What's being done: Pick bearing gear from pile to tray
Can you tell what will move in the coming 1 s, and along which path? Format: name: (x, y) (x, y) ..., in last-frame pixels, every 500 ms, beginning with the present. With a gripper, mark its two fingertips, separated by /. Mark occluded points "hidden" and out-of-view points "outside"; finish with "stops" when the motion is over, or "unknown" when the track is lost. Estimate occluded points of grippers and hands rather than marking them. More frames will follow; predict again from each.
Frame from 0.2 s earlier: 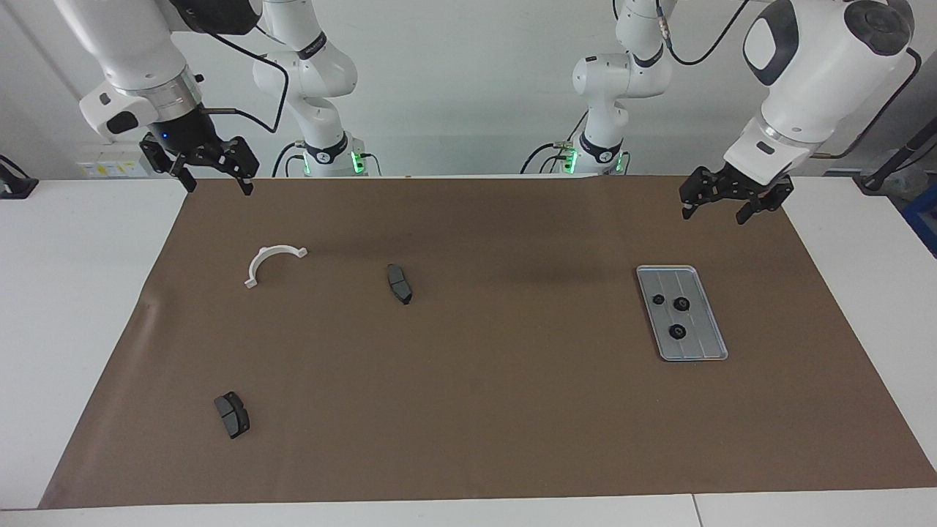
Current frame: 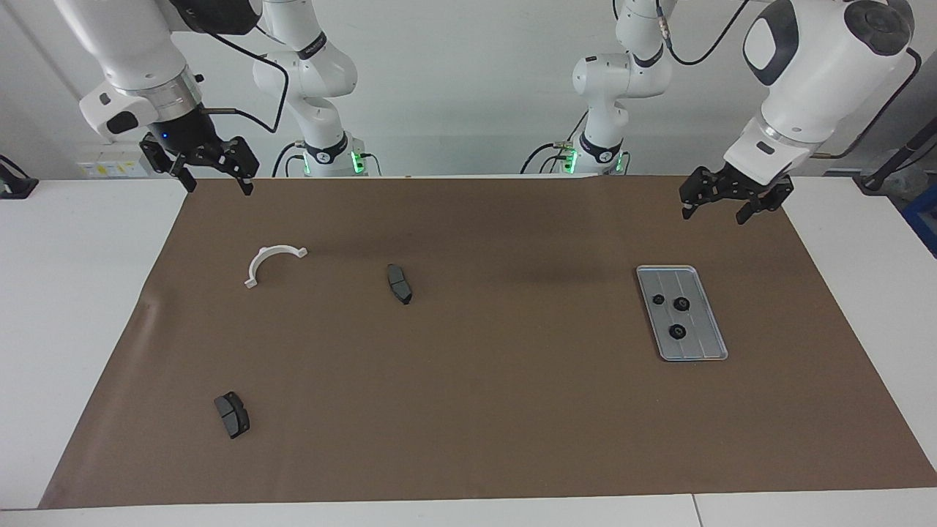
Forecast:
robot's left gripper: (665, 200)/(716, 203) (692, 193)/(744, 196) (717, 197)/(768, 199)

